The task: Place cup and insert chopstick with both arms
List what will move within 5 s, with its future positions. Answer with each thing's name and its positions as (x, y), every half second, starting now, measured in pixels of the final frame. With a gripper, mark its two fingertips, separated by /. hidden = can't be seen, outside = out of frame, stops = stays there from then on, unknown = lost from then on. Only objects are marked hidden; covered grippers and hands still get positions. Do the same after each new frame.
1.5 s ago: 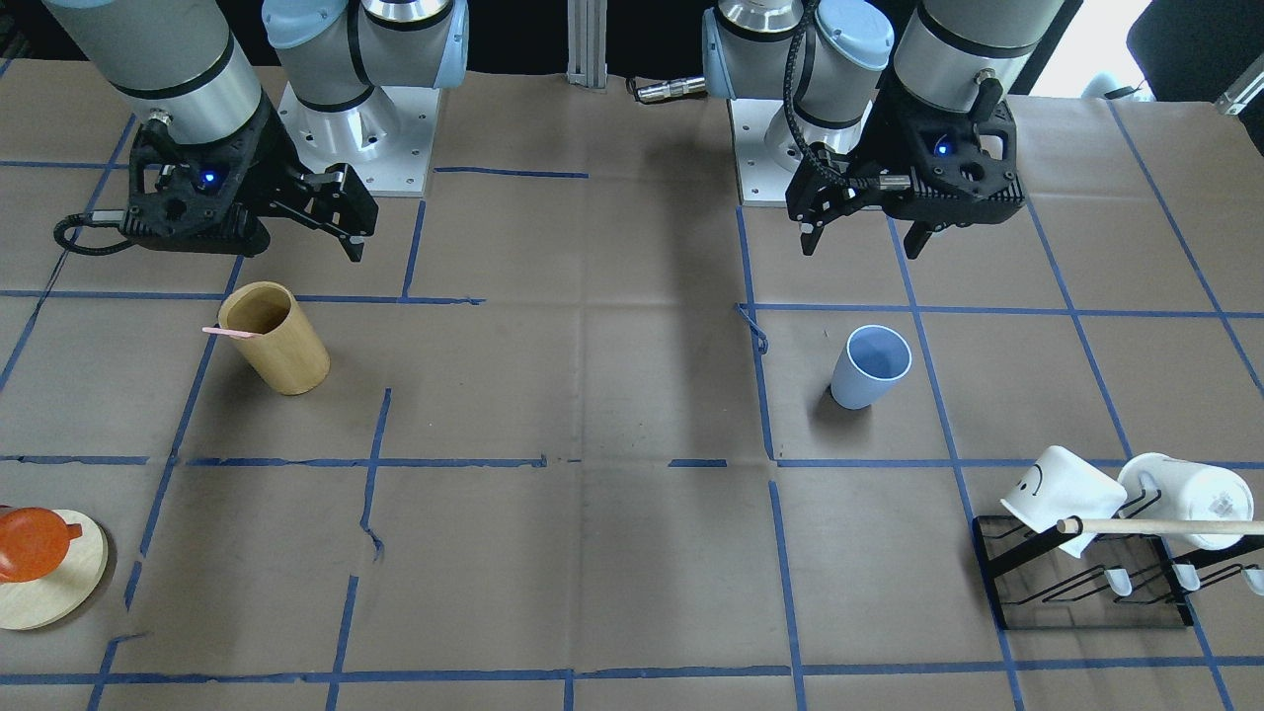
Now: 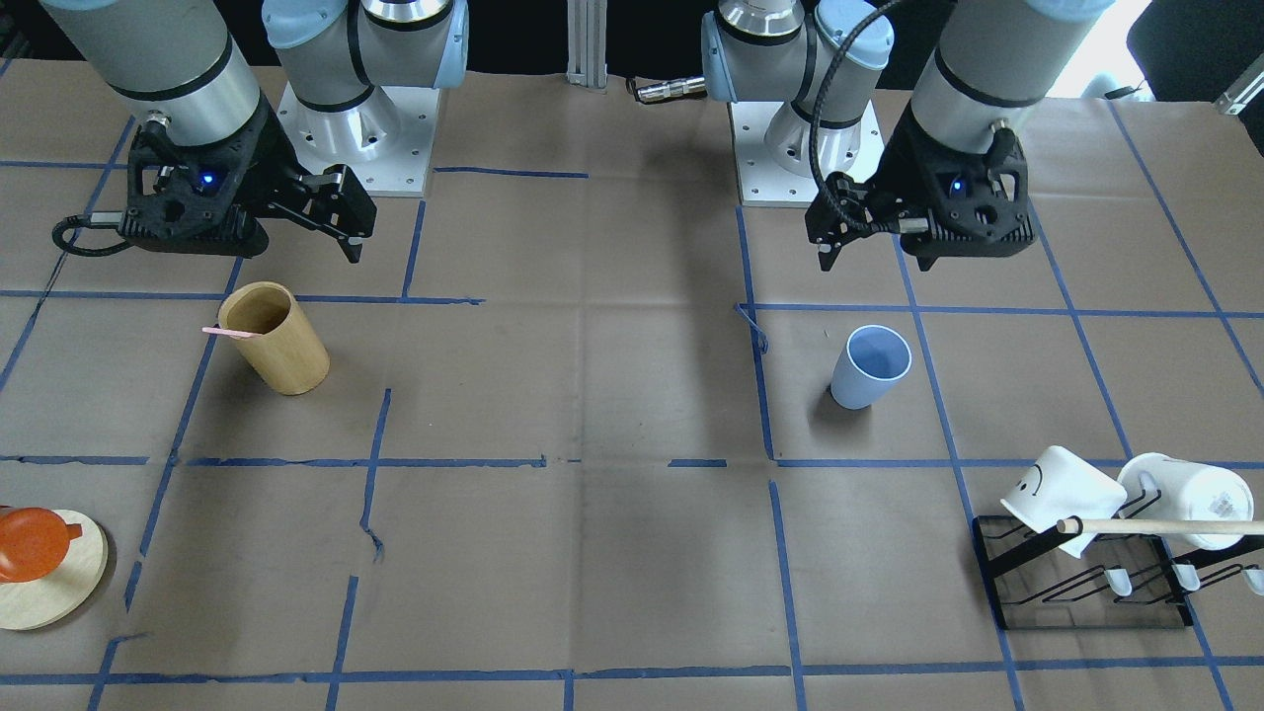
light blue cup: (869, 367) (869, 367) (869, 367) (869, 367) (864, 371) (839, 388) (741, 412) (627, 426) (592, 432) stops
pink chopstick: (239, 334) (239, 334) (239, 334) (239, 334) (239, 334) (239, 334) (239, 334) (239, 334) (239, 334) (239, 334) (221, 308)
robot's left gripper: (920, 275)/(833, 274) (931, 320)/(856, 318) (894, 340)/(827, 338) (873, 358)/(826, 357) (851, 362)/(847, 362) (825, 378)/(822, 378) (703, 421)/(700, 422) (584, 424)/(580, 425) (583, 423)/(548, 428) (619, 406)/(537, 418) (730, 345)/(637, 348)
robot's right gripper: (352, 255)/(256, 250) (336, 258)/(239, 255) (244, 277)/(147, 276) (224, 294)/(134, 293) (236, 292)/(147, 291) (238, 294)/(150, 294) (254, 331)/(168, 330) (271, 334)/(190, 333) (250, 345)/(203, 344) (228, 352)/(222, 351) (199, 345)/(192, 345)

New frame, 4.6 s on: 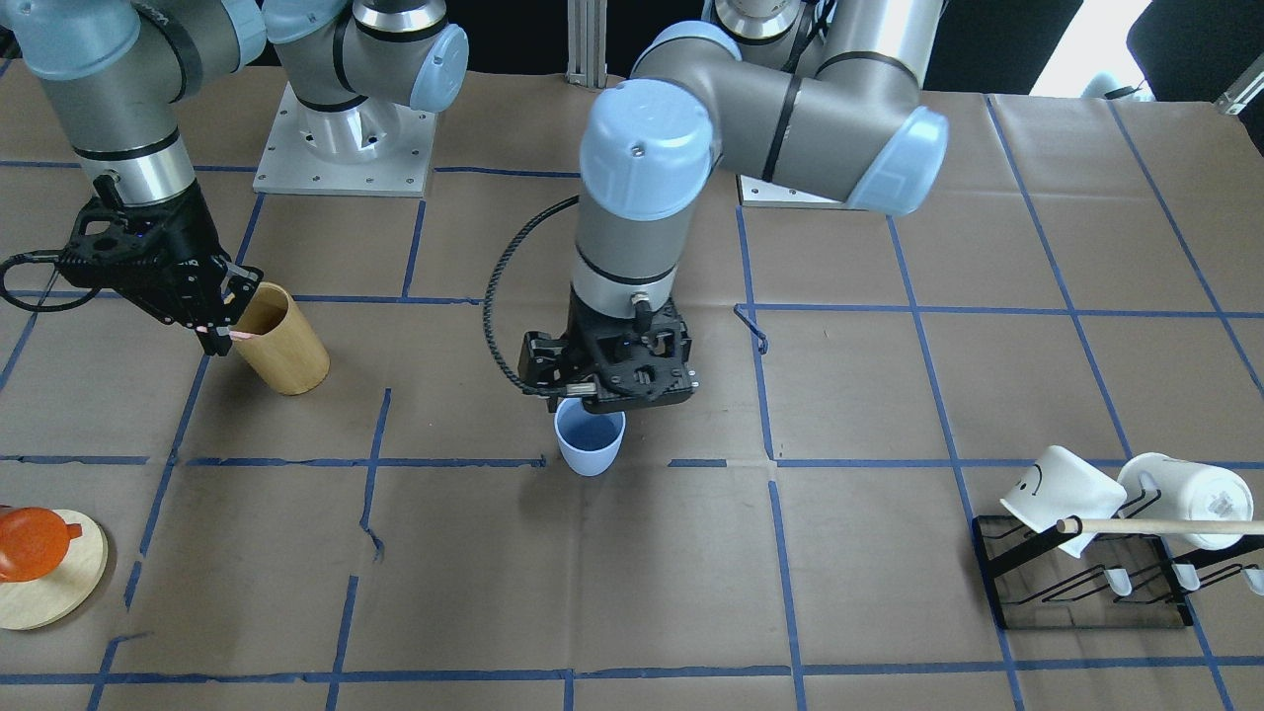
pink chopstick: (239, 334) (214, 297) (189, 261) hidden hidden hidden hidden hidden hidden hidden (593, 448)
robot's left gripper: (639, 394)/(554, 405) (769, 321)/(674, 320) (861, 271)/(768, 270) (893, 243)/(801, 247) stops
robot's right gripper: (223, 352)/(218, 352) (184, 334)/(178, 334) (137, 251)/(129, 251) (283, 309)/(275, 309) (482, 412)/(475, 412) (565, 493)/(559, 492) (568, 499)/(562, 498) (582, 496)/(553, 492) (558, 445)/(458, 437) (378, 332)/(270, 326) (344, 286)/(240, 280)

